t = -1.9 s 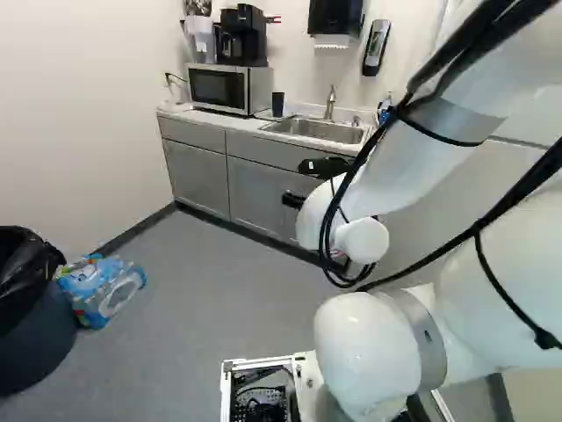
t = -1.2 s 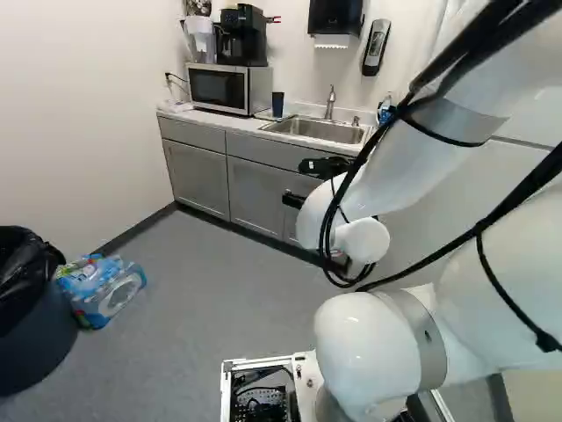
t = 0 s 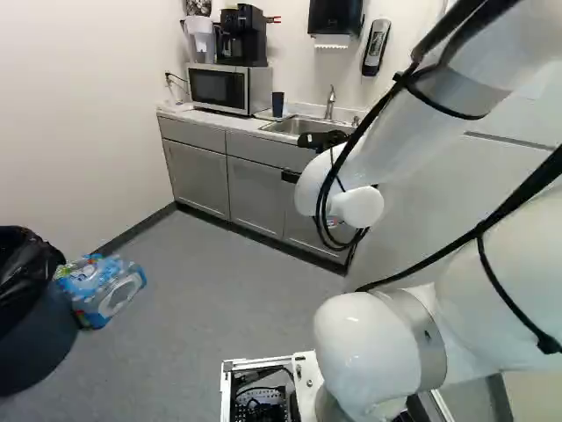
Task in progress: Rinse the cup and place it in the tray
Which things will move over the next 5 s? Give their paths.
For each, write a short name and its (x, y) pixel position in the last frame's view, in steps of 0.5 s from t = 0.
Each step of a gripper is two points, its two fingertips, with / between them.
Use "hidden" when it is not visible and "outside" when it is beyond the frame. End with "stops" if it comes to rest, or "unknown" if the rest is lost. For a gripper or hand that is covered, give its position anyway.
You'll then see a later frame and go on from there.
black two-finger gripper: (285, 172)/(342, 181) (285, 162)/(341, 171) (285, 153)/(341, 161) (284, 145)/(341, 153) (284, 135)/(341, 143) (284, 124)/(341, 132) (284, 112)/(341, 119) (285, 106)/(342, 113) stops

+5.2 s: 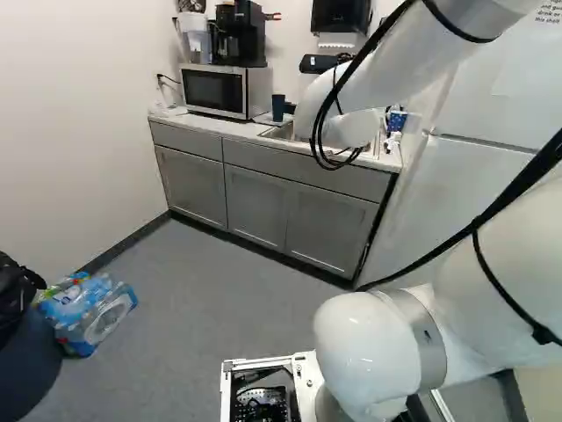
dark blue cup: (278, 108) (280, 111) (283, 113) (275, 115) (268, 117) stops
black two-finger gripper: (285, 106)/(342, 113) (285, 106)/(342, 113) (285, 106)/(342, 113) (285, 106)/(342, 113) (285, 106)/(342, 113) (285, 106)/(341, 113) (284, 105)/(340, 112) (284, 105)/(339, 112) (286, 97)/(339, 103) (290, 88)/(341, 94) (296, 83)/(344, 89)

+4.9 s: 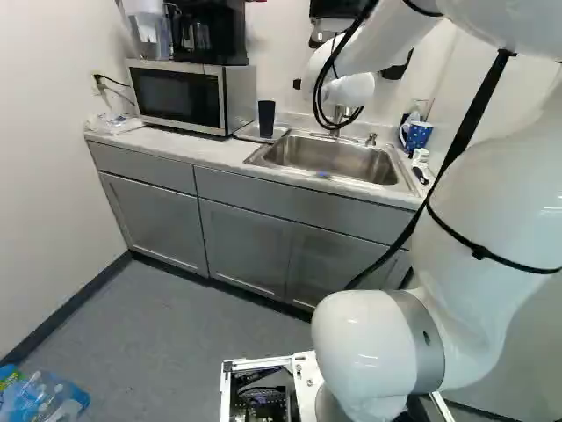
black two-finger gripper: (295, 84)/(343, 90) (301, 82)/(347, 88) (306, 84)/(350, 89) (309, 85)/(351, 90) (309, 87)/(349, 92) (310, 88)/(348, 93) (309, 88)/(347, 92) (308, 86)/(345, 91) stops

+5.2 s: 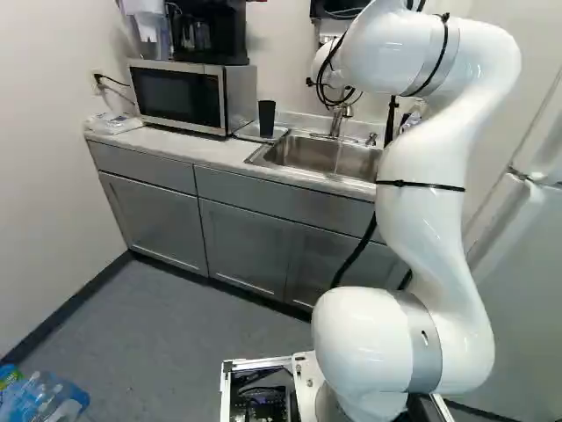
black two-finger gripper: (308, 82)/(344, 86) (313, 82)/(352, 87) (320, 86)/(361, 91) (325, 98)/(368, 103) (327, 112)/(373, 118) (325, 118)/(371, 124) (321, 120)/(366, 126) (308, 120)/(353, 126) (295, 116)/(337, 121) (282, 112)/(322, 117) (272, 112)/(310, 117)

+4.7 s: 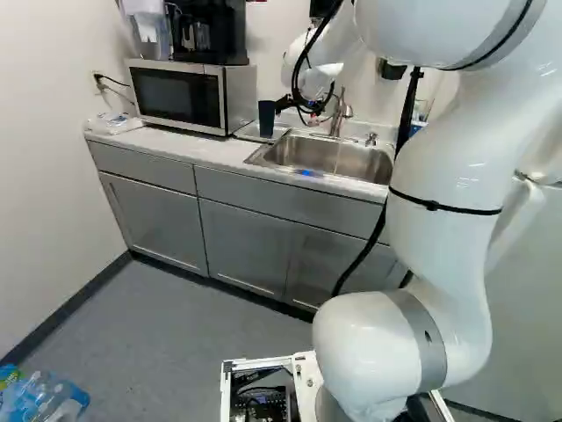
dark blue cup: (266, 119) (266, 119) (266, 119) (266, 119) (266, 119) (266, 119) (266, 119) (266, 119) (267, 119) (269, 118) (274, 110)
black two-finger gripper: (277, 112)/(315, 117) (269, 113)/(306, 117) (262, 115)/(297, 119) (257, 119)/(291, 123) (254, 120)/(286, 124) (253, 115)/(285, 119) (252, 116)/(284, 120) (252, 116)/(283, 120) (259, 117)/(275, 119) (262, 115)/(278, 117) (266, 108)/(283, 110)

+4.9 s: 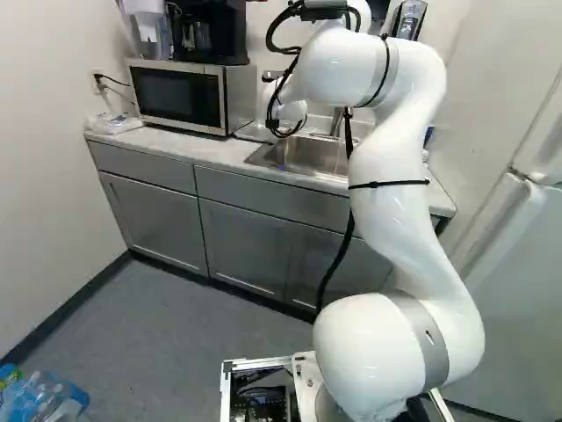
dark blue cup: (272, 110) (281, 109) (290, 109) (299, 116) (309, 124) (319, 131) (330, 135) (341, 140) (343, 140) stops
black two-finger gripper: (264, 108)/(281, 110) (273, 107)/(290, 109) (282, 107)/(299, 108) (291, 113)/(309, 115) (300, 121)/(318, 123) (310, 127)/(328, 130) (321, 132)/(339, 135) (332, 136)/(350, 139) stops

